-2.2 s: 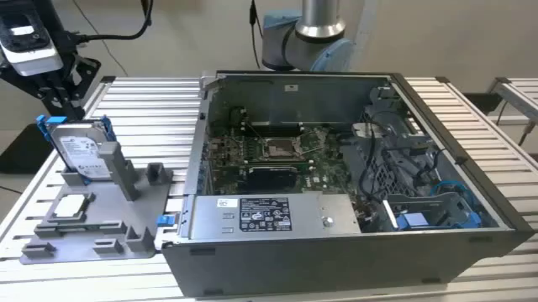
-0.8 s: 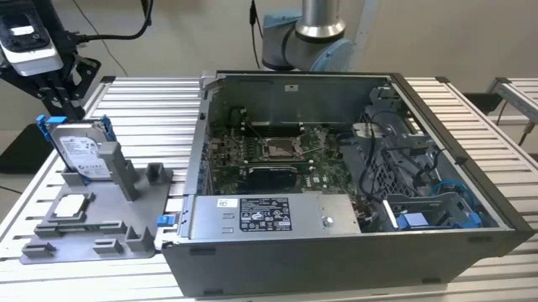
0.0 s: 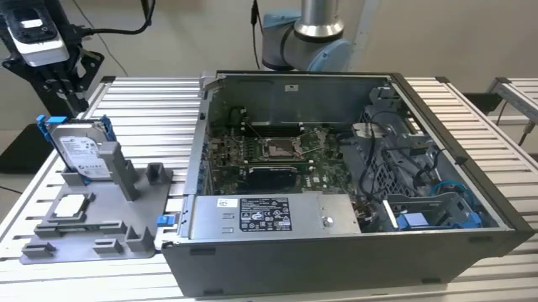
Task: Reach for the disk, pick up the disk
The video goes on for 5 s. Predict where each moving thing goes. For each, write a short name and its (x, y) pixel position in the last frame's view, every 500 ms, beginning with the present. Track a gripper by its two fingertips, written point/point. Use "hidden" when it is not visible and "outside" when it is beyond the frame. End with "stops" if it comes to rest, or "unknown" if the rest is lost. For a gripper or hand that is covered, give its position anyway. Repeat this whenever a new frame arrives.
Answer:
gripper: (84, 108)/(84, 108) (73, 107)/(73, 107) (63, 109)/(63, 109) (61, 110)/(61, 110) (59, 111)/(59, 111) (57, 112)/(57, 112) stops

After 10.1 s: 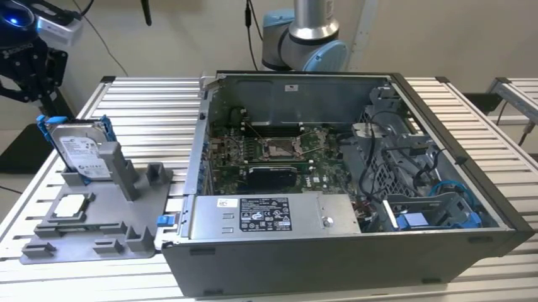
gripper: (54, 115)/(54, 115) (54, 115)/(54, 115) (55, 115)/(55, 115) (55, 116)/(55, 116) (69, 96)/(32, 124) (70, 97)/(35, 125) (70, 99)/(39, 128) (71, 102)/(43, 131) (73, 105)/(46, 134) (74, 108)/(49, 137) (76, 111)/(52, 141)

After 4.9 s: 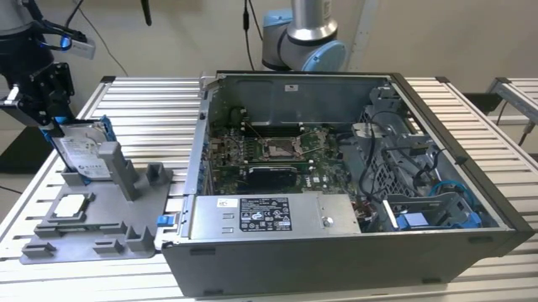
gripper: (76, 111)/(51, 140) (78, 114)/(54, 144) (79, 118)/(56, 147) (81, 121)/(59, 151) (83, 124)/(61, 154) (84, 126)/(63, 156) (84, 126)/(64, 156) (84, 127)/(64, 157) (81, 135)/(70, 152) (78, 146)/(78, 146) (78, 146)/(78, 146)

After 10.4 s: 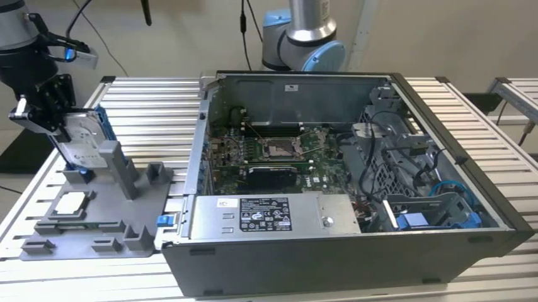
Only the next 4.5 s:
hard disk in blue caddy: (82, 138) (81, 137) (80, 135) (80, 133) (79, 131) (78, 129) (77, 126) (76, 124) (75, 121) (74, 119)
gripper: (71, 137)/(71, 137) (70, 134)/(70, 134) (68, 132)/(68, 132) (67, 130)/(67, 130) (66, 128)/(66, 128) (64, 126)/(64, 126) (63, 123)/(63, 123) (61, 120)/(61, 120) (59, 117)/(59, 117) (57, 113)/(57, 113)

